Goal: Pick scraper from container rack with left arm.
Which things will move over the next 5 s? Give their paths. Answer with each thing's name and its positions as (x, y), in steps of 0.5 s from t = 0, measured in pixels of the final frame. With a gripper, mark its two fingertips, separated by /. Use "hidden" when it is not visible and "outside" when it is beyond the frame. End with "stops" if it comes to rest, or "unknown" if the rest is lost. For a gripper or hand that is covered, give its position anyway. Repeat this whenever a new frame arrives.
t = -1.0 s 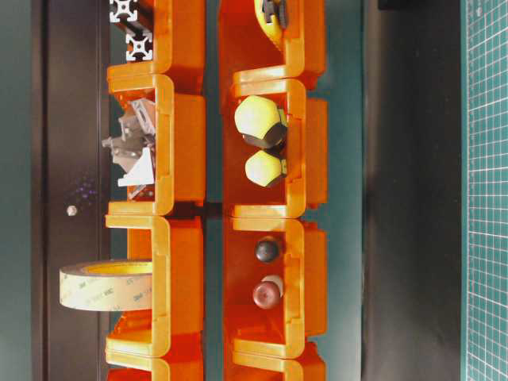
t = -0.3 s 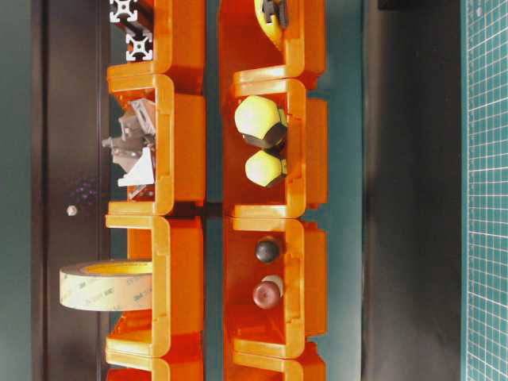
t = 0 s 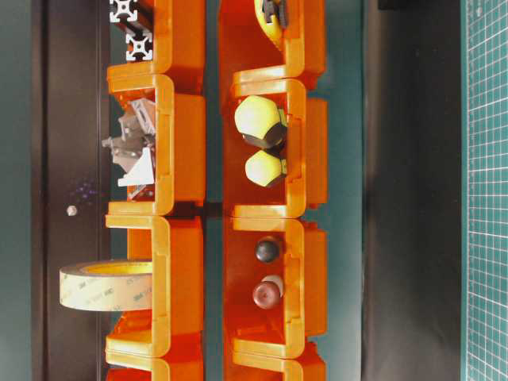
wooden-handled scraper: hidden hidden hidden hidden hidden hidden hidden hidden (221, 331) (245, 216) (289, 148)
black robot gripper: outside outside outside outside outside outside outside outside outside (148, 184)/(196, 192) (186, 161)/(234, 169)

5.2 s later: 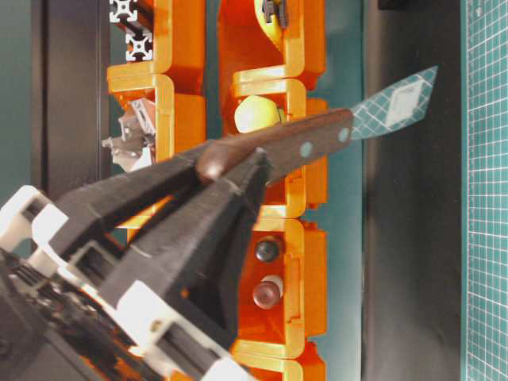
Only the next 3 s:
wooden-handled scraper: (313, 135) (391, 190) (439, 246) hidden (506, 150) stops
black robot gripper: (214, 144)/(261, 152) (293, 205)/(368, 232) (364, 280)/(446, 304) (375, 319)/(434, 323) outside outside outside

